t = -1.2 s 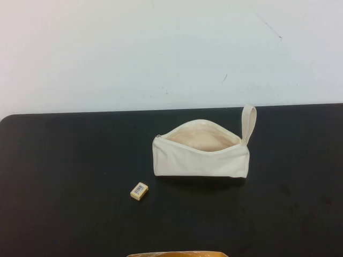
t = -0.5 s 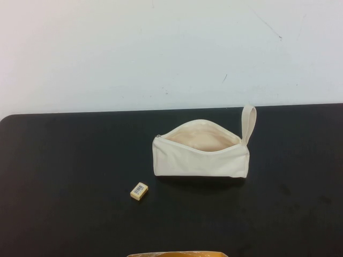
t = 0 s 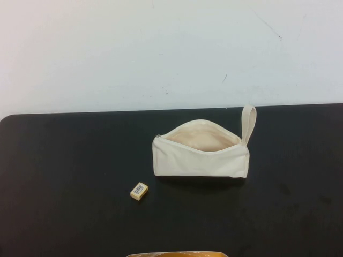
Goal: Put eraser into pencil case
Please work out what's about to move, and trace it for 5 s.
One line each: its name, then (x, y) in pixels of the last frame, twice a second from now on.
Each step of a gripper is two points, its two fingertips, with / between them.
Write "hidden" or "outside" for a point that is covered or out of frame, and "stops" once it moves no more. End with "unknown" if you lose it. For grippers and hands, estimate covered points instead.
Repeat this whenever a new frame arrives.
black robot gripper: outside outside (62, 196)/(54, 221) (114, 190)/(96, 197) (151, 192)/(127, 188) (154, 198)/(132, 193) (145, 190)/(130, 187) (152, 176)/(140, 175) (174, 153)/(165, 156) (196, 131)/(191, 136) (137, 142)/(136, 173)

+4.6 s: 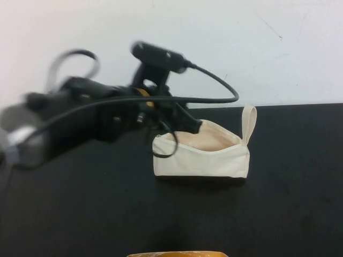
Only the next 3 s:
black robot gripper: (200, 126)/(196, 132) (122, 146)/(121, 183) (43, 166)/(46, 233) outside outside outside outside

